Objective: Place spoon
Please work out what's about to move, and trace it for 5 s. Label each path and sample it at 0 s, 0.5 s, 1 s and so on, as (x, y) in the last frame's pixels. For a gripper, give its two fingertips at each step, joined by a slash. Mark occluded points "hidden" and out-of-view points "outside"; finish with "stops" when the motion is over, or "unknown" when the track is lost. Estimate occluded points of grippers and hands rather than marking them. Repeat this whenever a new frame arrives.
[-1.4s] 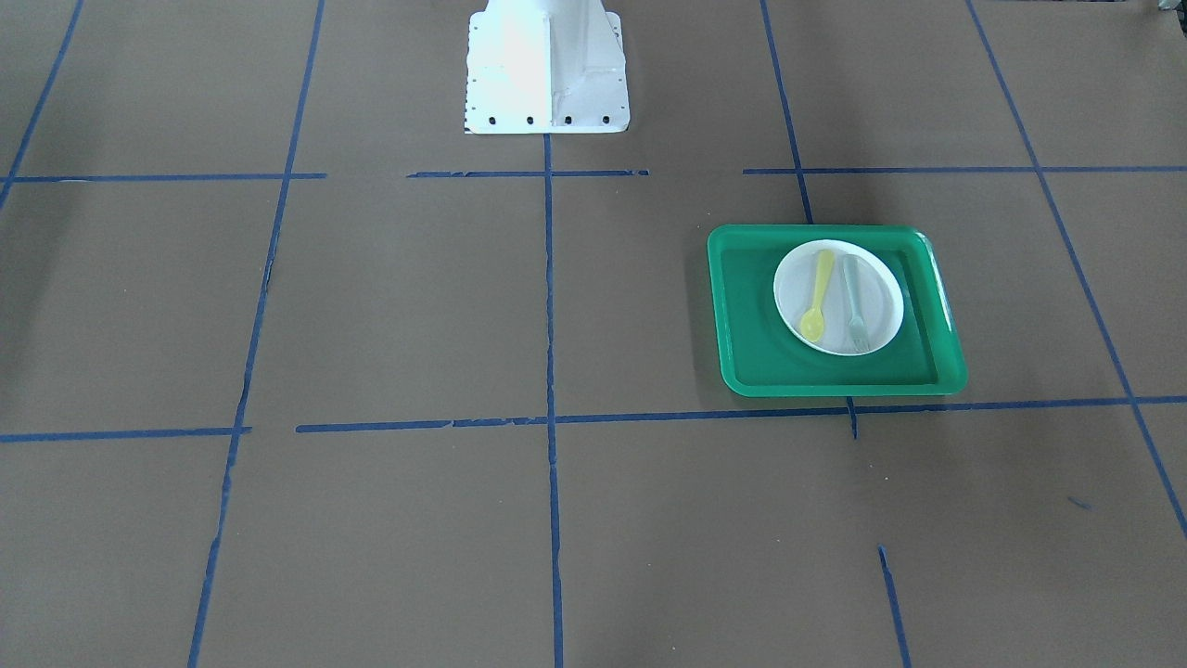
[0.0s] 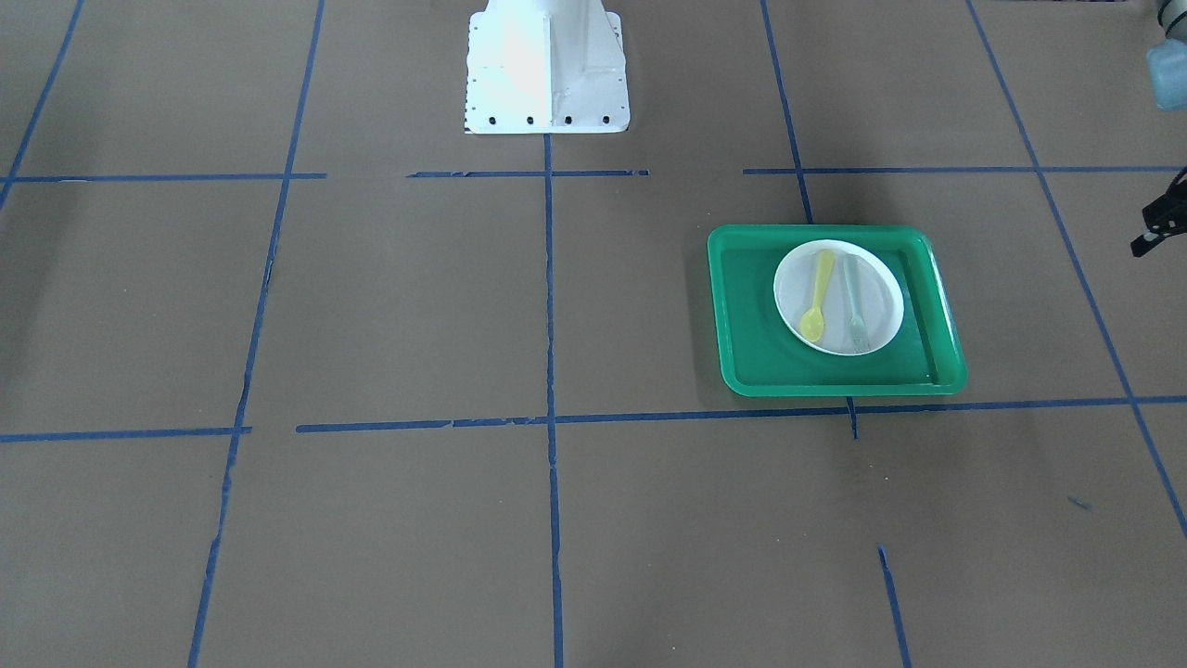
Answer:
yellow plastic spoon: (818, 299) (818, 299) (818, 299) (818, 299) (818, 299) (801, 291) (784, 282) (763, 289) (748, 297) stops
robot's left gripper: outside/(1142, 253) (1001, 307)/(941, 283) (885, 317)/(828, 296) (845, 317)/(794, 298) (836, 315)/(798, 301) (824, 311)/(810, 306) (802, 293)/(792, 290) (759, 301)/(749, 299) (752, 307)/(742, 307) (746, 309)/(736, 308) (766, 308)/(724, 304)

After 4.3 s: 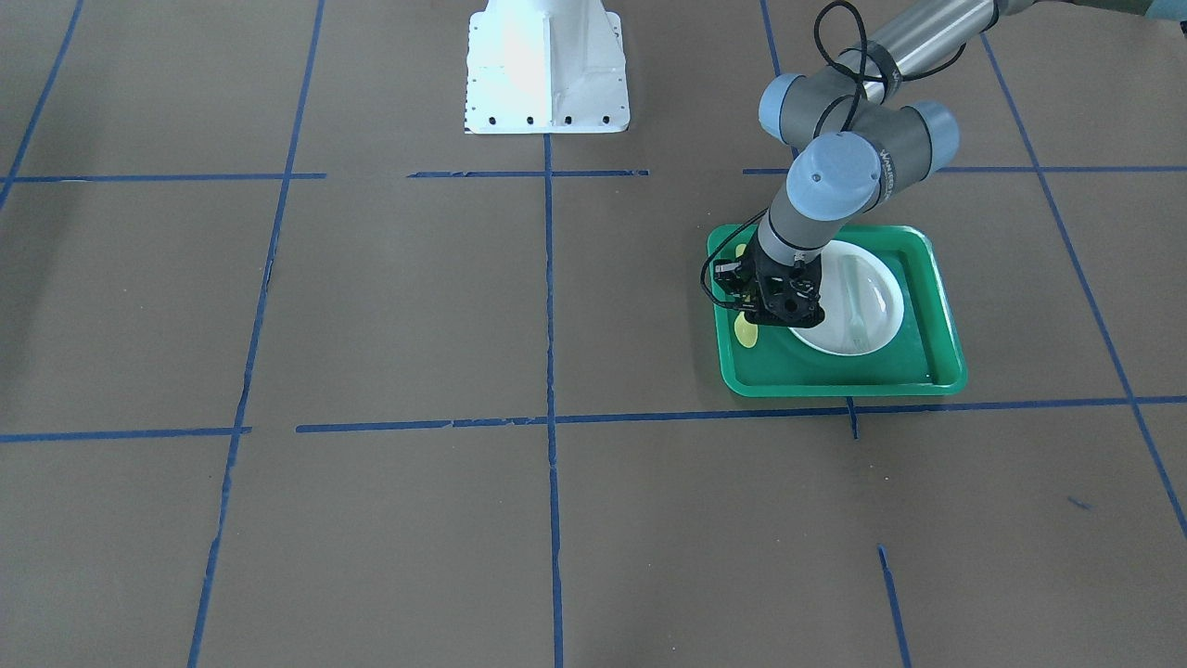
robot's left gripper: (747, 309)/(737, 308) (752, 308)/(729, 306) (799, 320)/(753, 315) (1010, 340)/(956, 335) outside outside outside outside outside stops

